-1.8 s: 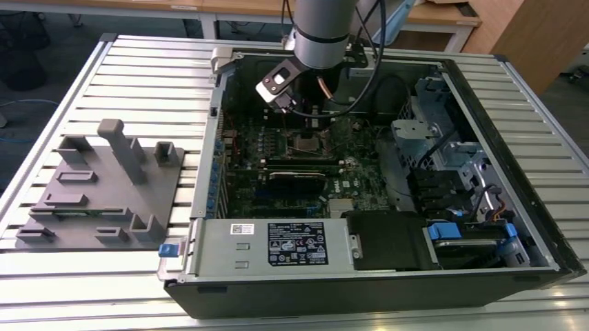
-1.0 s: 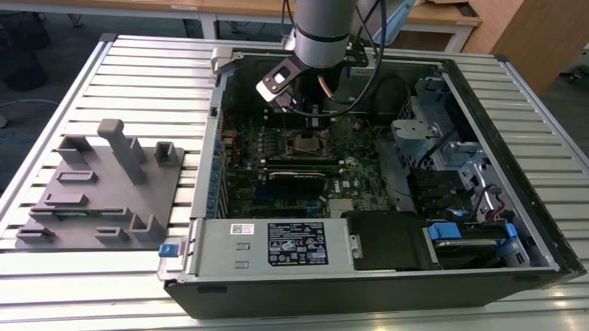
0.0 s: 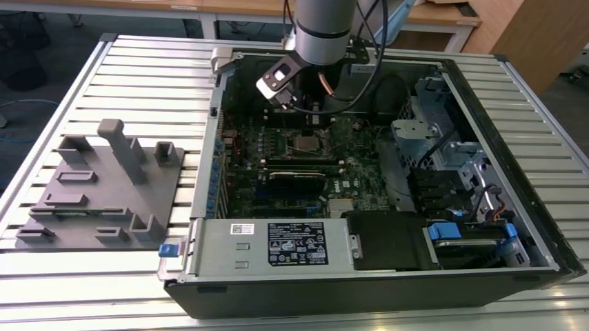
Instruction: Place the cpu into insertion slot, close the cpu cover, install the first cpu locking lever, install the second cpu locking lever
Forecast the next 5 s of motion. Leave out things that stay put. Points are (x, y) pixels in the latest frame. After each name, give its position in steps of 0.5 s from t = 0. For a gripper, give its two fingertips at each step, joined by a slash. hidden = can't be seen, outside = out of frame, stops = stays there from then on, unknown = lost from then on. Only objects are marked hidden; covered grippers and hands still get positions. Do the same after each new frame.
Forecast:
gripper: (309, 135)/(309, 135) (309, 135)/(309, 135) (309, 135)/(309, 135) (309, 134)/(309, 134) (309, 133)/(309, 133) (309, 131)/(309, 131) (310, 129)/(310, 129) (310, 126)/(310, 126) stops

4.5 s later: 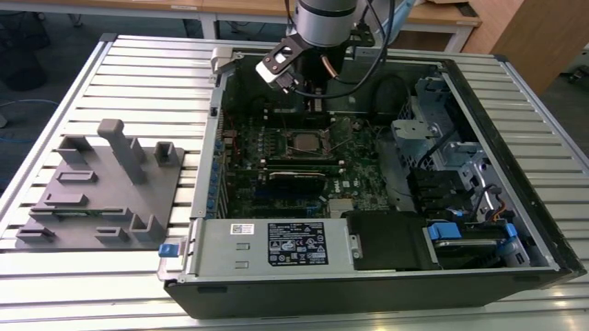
gripper: (310, 125)/(310, 125) (311, 123)/(311, 122) (311, 122)/(311, 121) (311, 122)/(311, 121) (314, 122)/(314, 121) (317, 122)/(317, 122) (317, 122)/(317, 122) (318, 122)/(318, 122) stops

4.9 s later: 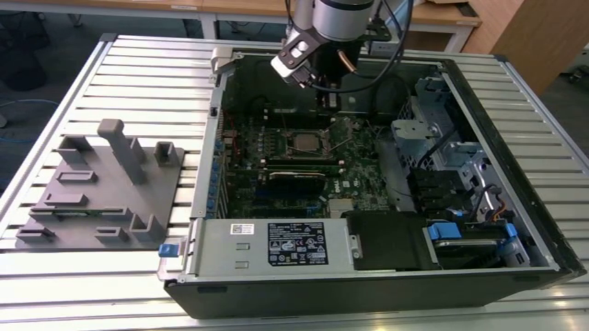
gripper: (322, 122)/(322, 122) (324, 122)/(324, 122) (328, 122)/(328, 122) (331, 122)/(331, 122) (334, 122)/(334, 122) (337, 122)/(337, 122) (341, 122)/(341, 122) (347, 122)/(347, 122) (352, 122)/(352, 122) (356, 122)/(356, 122) (361, 122)/(361, 122)

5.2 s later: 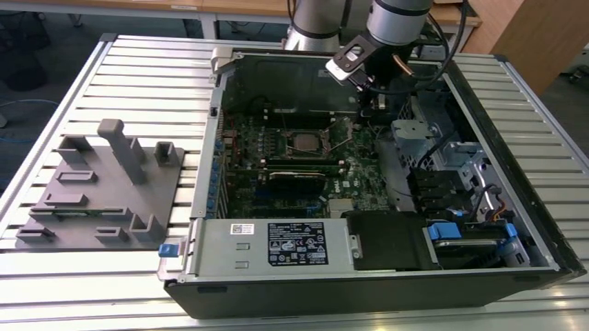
metal cpu cover: (339, 134) (339, 134) (339, 134) (339, 134) (339, 134) (339, 134) (337, 133) (334, 131) (330, 129) (326, 128) (323, 128)
gripper: (362, 122)/(362, 122) (362, 122)/(362, 122) (361, 124)/(361, 124) (360, 126)/(360, 126) (360, 127)/(360, 127) (359, 127)/(359, 127) (355, 127)/(355, 127) (349, 127)/(349, 127) (344, 127)/(344, 127) (337, 127)/(337, 127) (330, 127)/(330, 126)

